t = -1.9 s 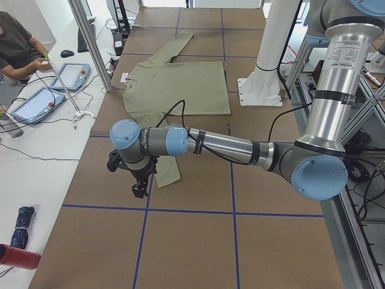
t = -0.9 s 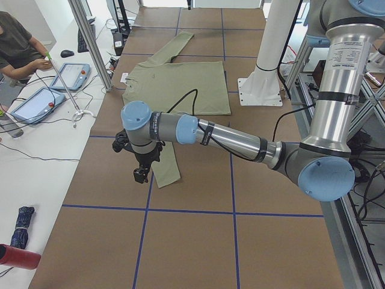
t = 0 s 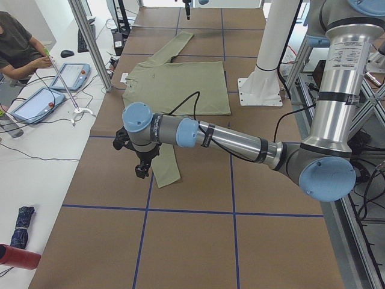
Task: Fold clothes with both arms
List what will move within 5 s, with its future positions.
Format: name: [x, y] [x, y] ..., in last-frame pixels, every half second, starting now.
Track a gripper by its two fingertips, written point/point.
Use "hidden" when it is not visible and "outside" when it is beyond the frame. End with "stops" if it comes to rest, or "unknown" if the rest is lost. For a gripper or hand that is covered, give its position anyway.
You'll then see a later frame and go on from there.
robot's left gripper: [146, 174]/[156, 155] [146, 172]/[155, 153] [146, 172]/[155, 152] [146, 172]/[155, 153] [145, 171]/[155, 152] [145, 171]/[155, 152] [145, 169]/[155, 150] [146, 169]/[155, 150] [146, 170]/[155, 151] [146, 169]/[156, 150] [148, 166]/[157, 147]
robot's right gripper: [189, 21]/[188, 16] [185, 27]/[186, 23] [183, 31]/[185, 27] [183, 33]/[185, 29] [184, 33]/[185, 31] [184, 32]/[184, 32] [178, 31]/[178, 31] [167, 46]/[167, 46] [156, 75]/[157, 75] [155, 90]/[155, 90] [153, 94]/[156, 91]

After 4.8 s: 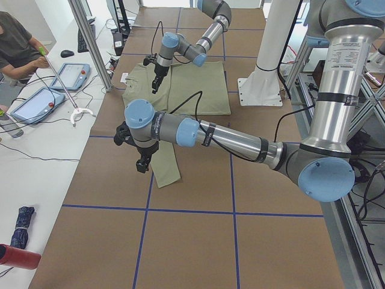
robot's left gripper: [146, 169]/[156, 150] [151, 162]/[158, 144] [152, 172]/[157, 157] [155, 187]/[158, 173] [156, 190]/[159, 178] [158, 189]/[160, 178] [158, 189]/[160, 178] [159, 188]/[162, 179] [160, 189]/[162, 180] stops
robot's right gripper: [154, 93]/[155, 92] [153, 92]/[158, 88] [157, 80]/[163, 75] [153, 61]/[159, 57] [155, 59]/[160, 55] [156, 58]/[161, 54] [157, 48]/[162, 45] [159, 41]/[163, 38] [159, 40]/[164, 38] [159, 39]/[164, 36] [159, 36]/[164, 33]

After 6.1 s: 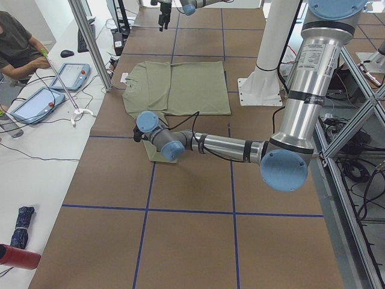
olive green long-sleeve shirt: [173, 96] [173, 93] [174, 90] stops
robot's left gripper: [165, 142]/[166, 142] [163, 95]/[163, 95] [158, 66]/[158, 65] [161, 58]/[161, 58] [163, 58]/[163, 57] [164, 56]/[162, 50] [168, 64]/[166, 55] [177, 72]/[175, 62] [183, 66]/[182, 56] stops
robot's right gripper: [162, 32]/[166, 30] [166, 27]/[170, 26] [170, 24]/[174, 22] [174, 21]/[178, 20] [175, 21]/[179, 20] [175, 22]/[179, 21] [180, 26]/[184, 25] [190, 40]/[195, 38] [207, 55]/[213, 52] [216, 60]/[222, 57] [218, 61]/[223, 59]

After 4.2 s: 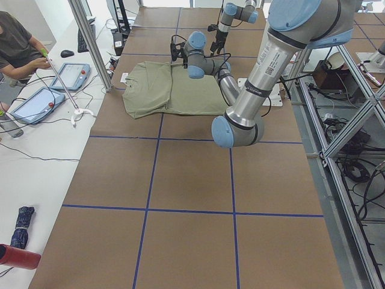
robot's left gripper: [183, 65]/[182, 55] [183, 66]/[182, 56] [183, 67]/[182, 56] [183, 67]/[182, 57] [183, 68]/[182, 58] [183, 70]/[182, 60] [193, 79]/[190, 69] [212, 92]/[209, 83] [224, 102]/[220, 95] [229, 108]/[225, 102] [231, 113]/[227, 107]
robot's right gripper: [213, 57]/[218, 55] [217, 60]/[223, 58] [219, 62]/[224, 59] [220, 64]/[224, 61] [221, 64]/[223, 63] [222, 63]/[222, 63] [222, 62]/[222, 61] [222, 61]/[222, 61] stops

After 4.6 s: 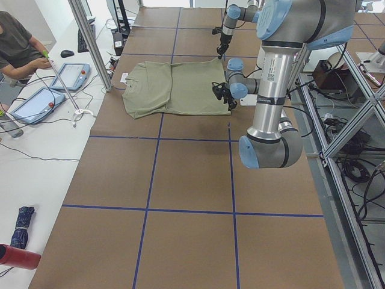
olive green long-sleeve shirt: [175, 89] [175, 89] [175, 89] [176, 88] [179, 87] [182, 86] [179, 85] [172, 86] [168, 87] [164, 87] [161, 88]
robot's left gripper: [229, 110]/[225, 104] [231, 113]/[227, 107] [232, 115]/[228, 110] [230, 113]/[230, 112] [231, 106]/[231, 106] [237, 100]/[237, 100] [239, 96]/[239, 96] [211, 86]/[211, 86] [175, 90]/[175, 90] [153, 92]/[153, 92] [142, 103]/[142, 103]
robot's right gripper: [220, 59]/[220, 59] [219, 59]/[219, 59] [219, 59]/[219, 59] [219, 59]/[219, 59] [219, 58]/[219, 58] [229, 54]/[229, 54] [229, 51]/[229, 51] [212, 46]/[212, 45] [184, 45]/[185, 45] [167, 48]/[167, 47] [160, 54]/[160, 54]

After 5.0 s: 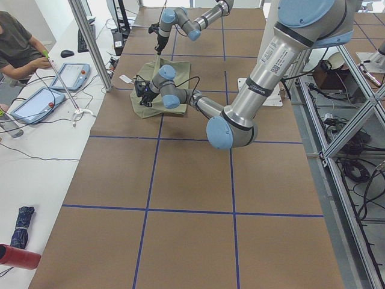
olive green long-sleeve shirt: [161, 88] [160, 88] [160, 88] [160, 89] [160, 89] [160, 89] [160, 89] [164, 87] [169, 85] [174, 83] [190, 79]
robot's left gripper: [142, 104]/[141, 104] [140, 108]/[140, 108] [140, 108]/[139, 107] [140, 106]/[139, 100] [142, 105]/[141, 98] [143, 106]/[142, 100] [143, 106]/[142, 100] [143, 106]/[142, 100] [147, 100]/[146, 94] [160, 92]/[158, 85] [178, 94]/[176, 87]
robot's right gripper: [160, 55]/[160, 54] [156, 59]/[156, 59] [153, 60]/[155, 58] [158, 56]/[161, 53] [174, 60]/[179, 57] [182, 65]/[187, 62] [184, 65]/[188, 62] [188, 65]/[189, 64] [194, 62]/[195, 62] [213, 58]/[213, 57] [237, 59]/[238, 59]

